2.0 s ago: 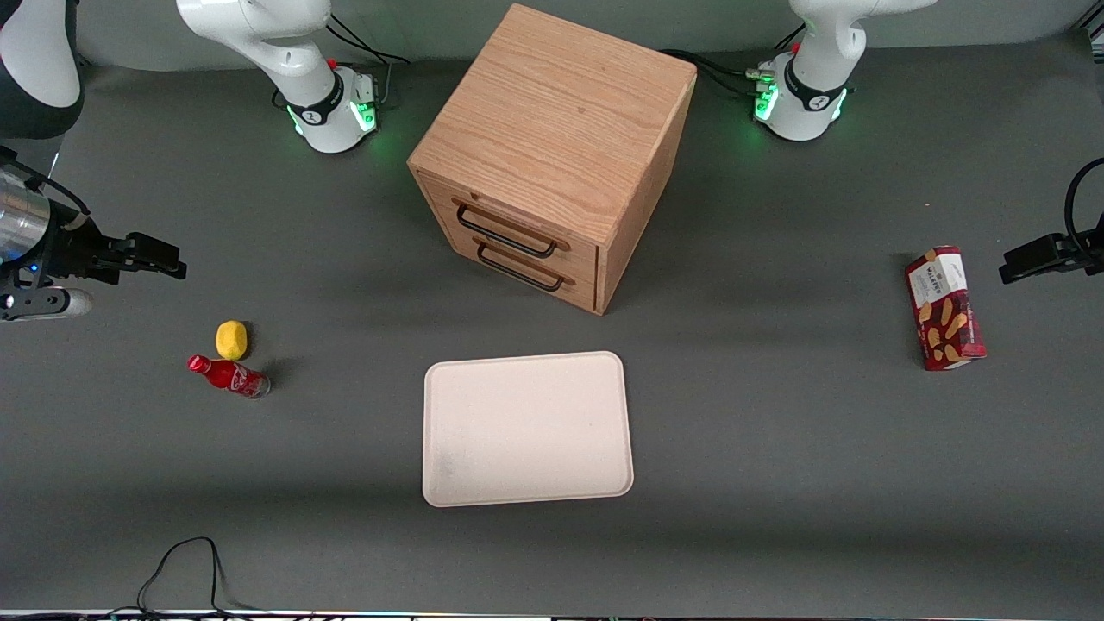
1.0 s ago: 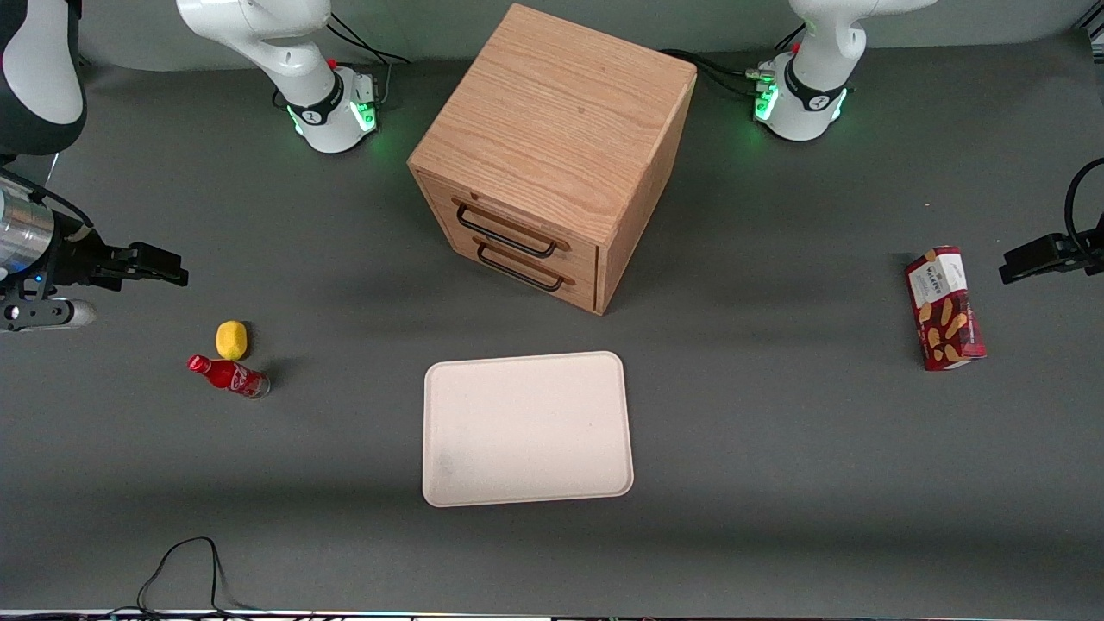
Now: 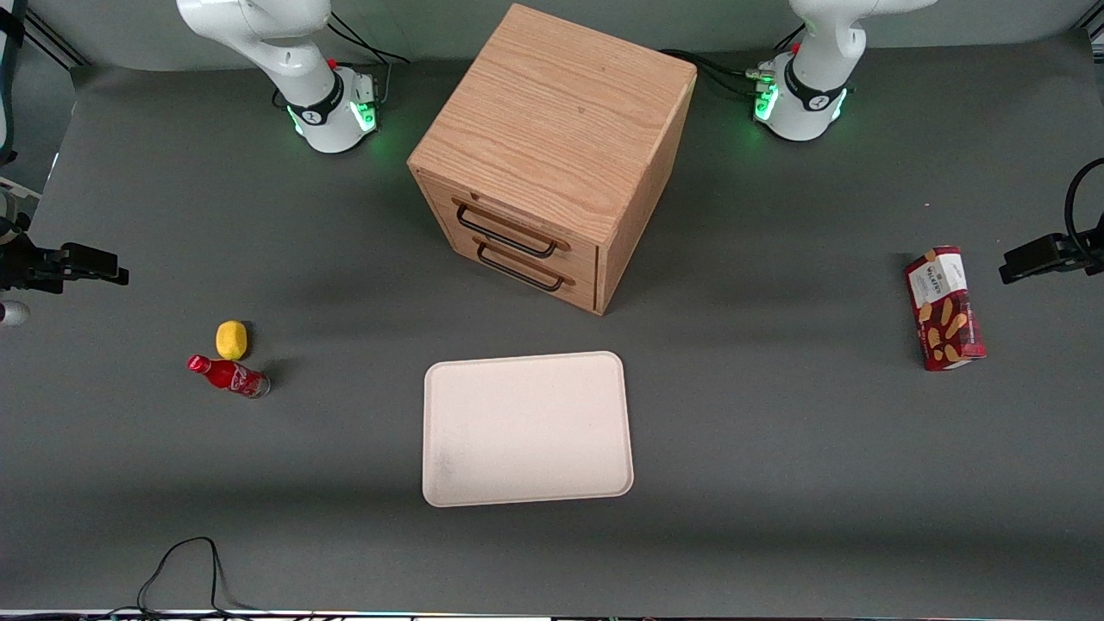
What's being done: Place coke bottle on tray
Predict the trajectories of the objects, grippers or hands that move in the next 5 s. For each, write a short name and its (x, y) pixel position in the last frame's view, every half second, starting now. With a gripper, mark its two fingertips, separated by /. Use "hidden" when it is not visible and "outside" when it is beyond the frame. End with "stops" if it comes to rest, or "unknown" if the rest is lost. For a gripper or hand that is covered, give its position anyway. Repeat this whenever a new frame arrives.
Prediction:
red coke bottle: (233, 378) (233, 378) (233, 378) (233, 378) (233, 378) (233, 378) (233, 378) (225, 368) (198, 339) (180, 312) (230, 344)
gripper: (65, 287)/(125, 279) (73, 309)/(135, 301) (116, 359)/(174, 350) (159, 379)/(213, 369) (177, 375)/(227, 366) (180, 371)/(225, 363) (197, 369)/(214, 366) (195, 368)/(212, 365) (159, 333)/(178, 330) (120, 292)/(141, 290) (187, 332)/(208, 331)

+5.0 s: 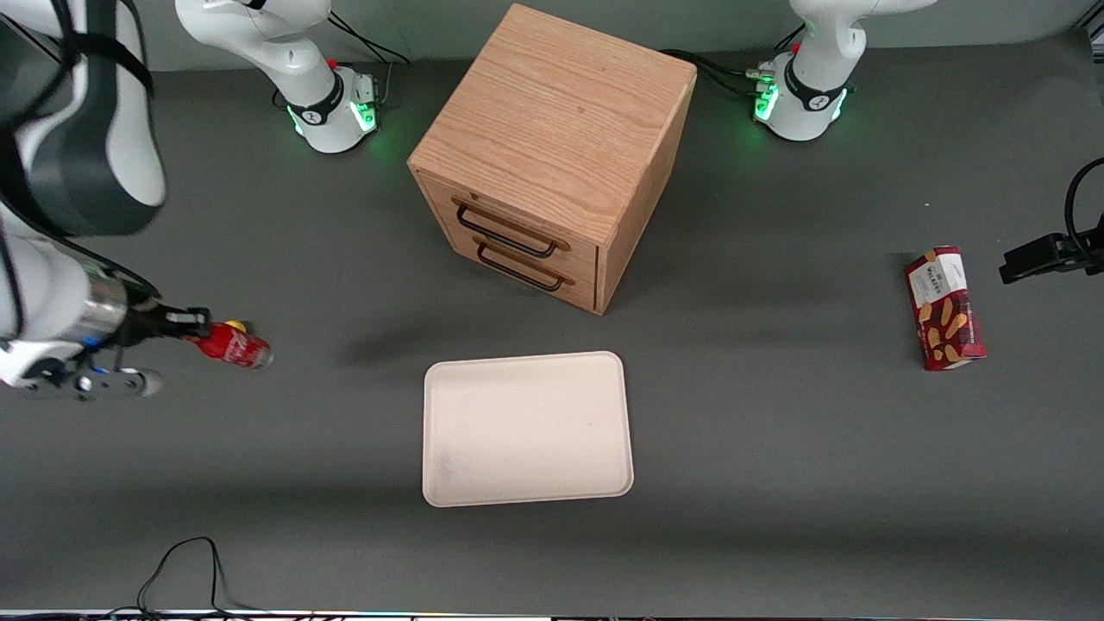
red coke bottle: (231, 345) (330, 403) (396, 449) (419, 454) (442, 459) stops
gripper: (189, 333)/(210, 333) (298, 391)/(317, 394) (362, 433)/(380, 436) (406, 440)/(424, 442) (416, 441)/(433, 443) (411, 442)/(438, 445) (396, 440)/(449, 447) (384, 434)/(437, 442) (299, 396)/(356, 399) (227, 329)/(285, 327) (181, 282)/(240, 281)

